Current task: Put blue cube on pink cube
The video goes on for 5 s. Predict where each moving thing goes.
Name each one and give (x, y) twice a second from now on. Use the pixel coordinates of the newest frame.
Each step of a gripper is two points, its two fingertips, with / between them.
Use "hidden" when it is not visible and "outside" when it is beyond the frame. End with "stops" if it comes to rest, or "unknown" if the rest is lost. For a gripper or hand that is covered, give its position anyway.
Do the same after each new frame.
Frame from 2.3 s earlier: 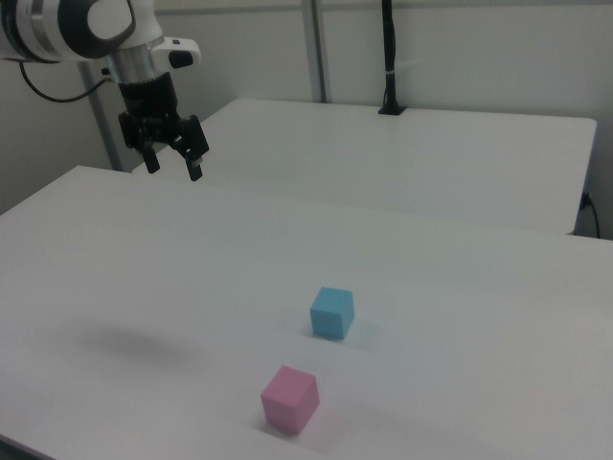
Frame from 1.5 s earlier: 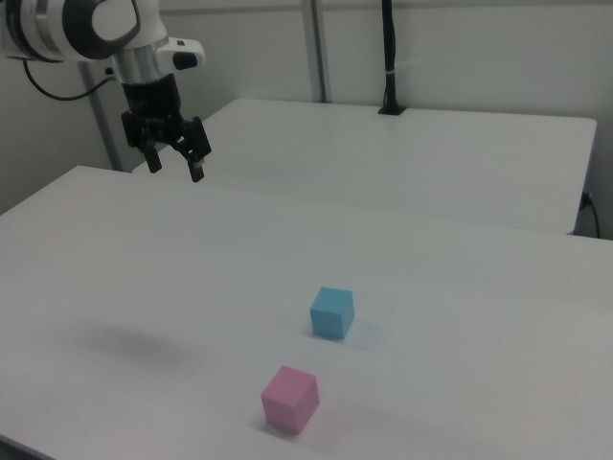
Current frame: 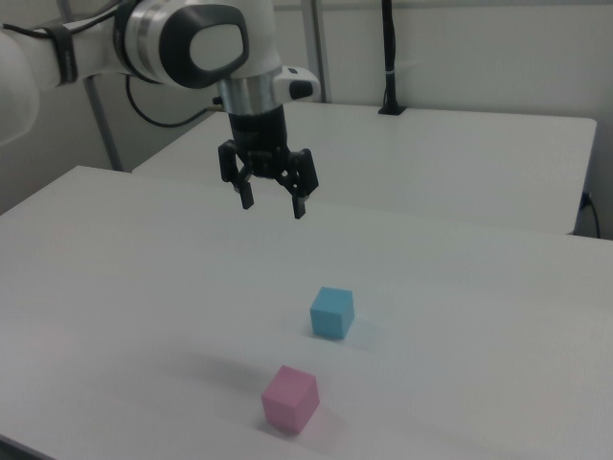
blue cube: (332, 312) (332, 312) (332, 312) (332, 312) (332, 312) (332, 312) (333, 311) (336, 307) (332, 274) (327, 236) (301, 250)
gripper: (301, 217)/(253, 209) (328, 226)/(281, 218) (346, 247)/(300, 240) (347, 293)/(302, 286) (348, 308)/(304, 301) (352, 316)/(309, 309) (356, 319)/(323, 314) (355, 313)/(327, 310) (349, 276)/(320, 273) (347, 237)/(317, 234) (340, 239)/(309, 236)

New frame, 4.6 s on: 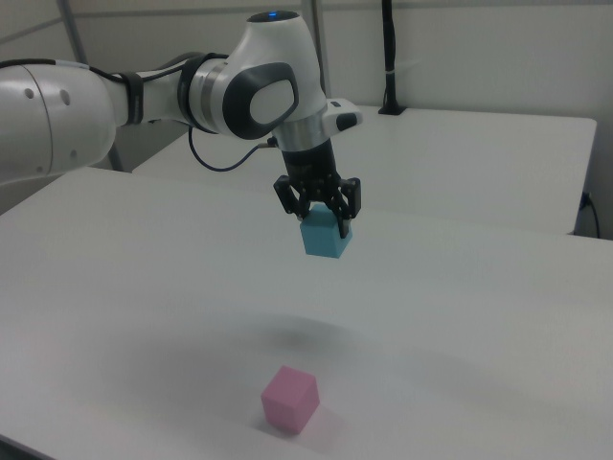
blue cube: (327, 230) (297, 253) (266, 277) (261, 304) (271, 334) (282, 365) (284, 371) stops
gripper: (346, 236)/(316, 234) (335, 243)/(304, 240) (290, 282)/(256, 278) (280, 315)/(245, 310) (290, 359)/(256, 352) (304, 371)/(271, 364) (307, 381)/(274, 372) (306, 381)/(274, 371) (318, 376)/(269, 361) (323, 339)/(271, 324) (291, 254)/(238, 244)

